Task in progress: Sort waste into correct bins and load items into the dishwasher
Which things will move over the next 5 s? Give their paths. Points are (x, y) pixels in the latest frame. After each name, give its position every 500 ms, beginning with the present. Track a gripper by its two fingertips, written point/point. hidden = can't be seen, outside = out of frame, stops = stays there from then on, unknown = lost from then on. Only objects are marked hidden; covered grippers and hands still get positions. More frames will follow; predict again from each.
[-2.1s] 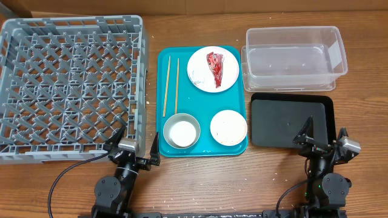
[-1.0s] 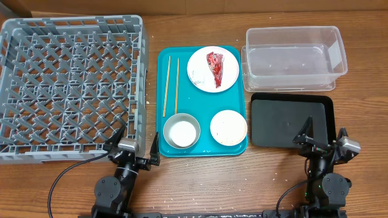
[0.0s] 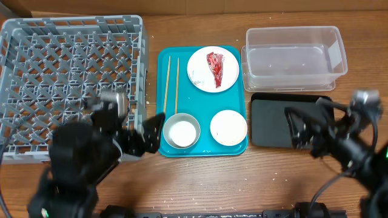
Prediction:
crumpled white napkin: (199, 74) (199, 74) (199, 74) (199, 74) (234, 28) hidden (274, 68) (274, 68) hidden (274, 68) (274, 68)
red wrapper: (215, 68) (215, 68) (215, 68) hidden (218, 69) (218, 69) (218, 69) (218, 63) (237, 54) (261, 58) (259, 59)
robot's left gripper: (129, 111)/(163, 117) (138, 107)/(171, 108) (144, 109)/(175, 107) (153, 100)/(181, 103) (127, 115)/(164, 130) stops
robot's right gripper: (286, 109)/(317, 101) (250, 65)/(277, 63) (193, 63)/(214, 58) (202, 82)/(204, 82) (255, 41)/(255, 41) (241, 56)/(257, 56) (212, 63)/(227, 59) (221, 78)/(221, 78) (254, 43)/(255, 43) (241, 64)/(272, 65) (204, 120)/(227, 119)

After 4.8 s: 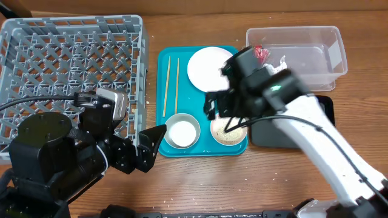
small white bowl: (229, 128) (229, 128) (231, 130) (244, 123) (256, 115) (270, 112) (277, 110) (275, 113) (270, 117) (235, 119) (228, 116)
white rice: (229, 129) (229, 129) (231, 131) hidden hidden (279, 128) (282, 128) stops
robot's right gripper: (205, 111)/(236, 109) (209, 125)/(223, 125) (214, 130)/(214, 130) (217, 124)/(217, 124) (244, 107)/(244, 107) (268, 104)/(268, 104) (284, 102)/(284, 102) (282, 104)/(282, 104) (275, 108)/(275, 108) (219, 125)/(219, 125) (213, 126)/(225, 121)

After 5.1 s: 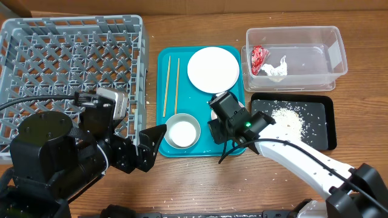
white cup: (182, 133) (182, 133) (182, 133) (188, 128) (213, 101) (219, 108) (219, 114) (222, 113) (185, 116) (122, 121) (101, 135)
robot's left gripper: (127, 114)/(165, 128) (128, 114)/(165, 128) (131, 113)/(168, 124) (107, 119)/(147, 117) (153, 87)/(184, 90) (204, 89)/(204, 105) (218, 105)/(213, 120) (217, 108)/(215, 119) (196, 102)/(203, 107) (92, 117)/(113, 107) (83, 140)/(105, 126)
robot's right gripper: (213, 129)/(227, 123) (207, 109)/(230, 101) (191, 129)/(206, 124) (197, 130)/(197, 130) (234, 93)/(234, 93) (235, 98)/(235, 98) (232, 102)/(232, 102) (232, 99)/(232, 96) (240, 92)/(244, 78) (244, 108)/(256, 105) (230, 118)/(243, 116)

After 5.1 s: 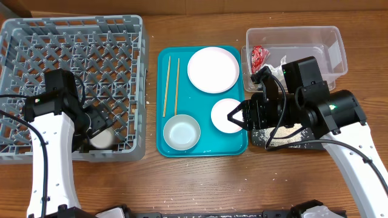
robot's left gripper: (83, 143)/(108, 126) (82, 115)/(108, 101) (94, 125)/(134, 130) (95, 123)/(134, 128) (96, 120)/(135, 123) (98, 116)/(136, 119) (100, 113)/(136, 115) (101, 112)/(137, 113) (101, 112)/(137, 113) (101, 111)/(137, 112) (139, 79)/(172, 82)
robot's right gripper: (229, 118)/(243, 116) (233, 115)/(250, 112) (228, 104)/(254, 99) (228, 104)/(254, 99) (228, 104)/(254, 99) (228, 104)/(254, 99) (250, 105)/(283, 84) (264, 136)/(295, 124) (263, 132)/(295, 119) stops

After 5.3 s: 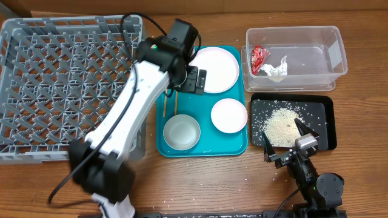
small white bowl: (229, 116) (229, 116) (229, 116) (229, 116) (229, 116) (229, 116) (229, 115) (233, 114) (237, 112) stops
grey bowl: (182, 132) (182, 134) (182, 135) (182, 137) (182, 137) (182, 137) (183, 137) (187, 137) (191, 136) stops
wooden chopstick: (177, 86) (162, 78) (147, 70) (131, 66) (114, 81) (117, 88) hidden hidden hidden hidden hidden
grey dish rack: (72, 88) (72, 88) (72, 88) (72, 88) (72, 88) (72, 89) (76, 90) (79, 89) (83, 89) (77, 87) (72, 86)
teal tray: (202, 101) (202, 101) (202, 101) (202, 101) (202, 101) (202, 101) (203, 101) (206, 100) (210, 99) stops
black tray: (293, 121) (293, 121) (293, 121) (293, 121) (293, 121) (293, 121) (294, 121) (298, 121) (302, 120) stops
robot's left gripper: (167, 84)/(198, 87) (174, 94)/(187, 94) (176, 98)/(176, 98) (127, 66)/(127, 66) (115, 86)/(115, 86) (114, 89)/(125, 89) (139, 74)/(150, 74) (145, 90)/(155, 90) (163, 85)/(166, 85) (158, 92)/(158, 92) (156, 92)/(163, 91)

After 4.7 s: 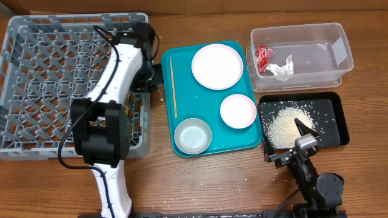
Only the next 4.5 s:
small white bowl: (238, 111) (238, 111) (239, 111) (237, 112) (237, 112) (237, 112) (232, 114) (223, 117) stops
grey bowl: (193, 136) (193, 136) (193, 137) (192, 139) (192, 139) (192, 139) (186, 140) (176, 140) stops
wooden chopstick: (173, 87) (173, 87) (174, 88) (170, 91) (170, 91) (170, 91) hidden (159, 90) stops
teal tray: (211, 99) (211, 99) (212, 99) (210, 101) (210, 101) (210, 101) (205, 102) (198, 103) stops
white plate: (218, 67) (218, 67) (218, 67) (214, 68) (214, 68) (214, 68) (211, 70) (206, 71) stops
robot's left gripper: (151, 91)/(152, 91) (165, 95)/(173, 95) (169, 111)/(170, 110) (164, 113)/(166, 112) (165, 96)/(171, 95) (173, 113)/(174, 113) (168, 125)/(169, 124) (161, 111)/(164, 110) (152, 81)/(157, 79) (147, 78)/(158, 75)

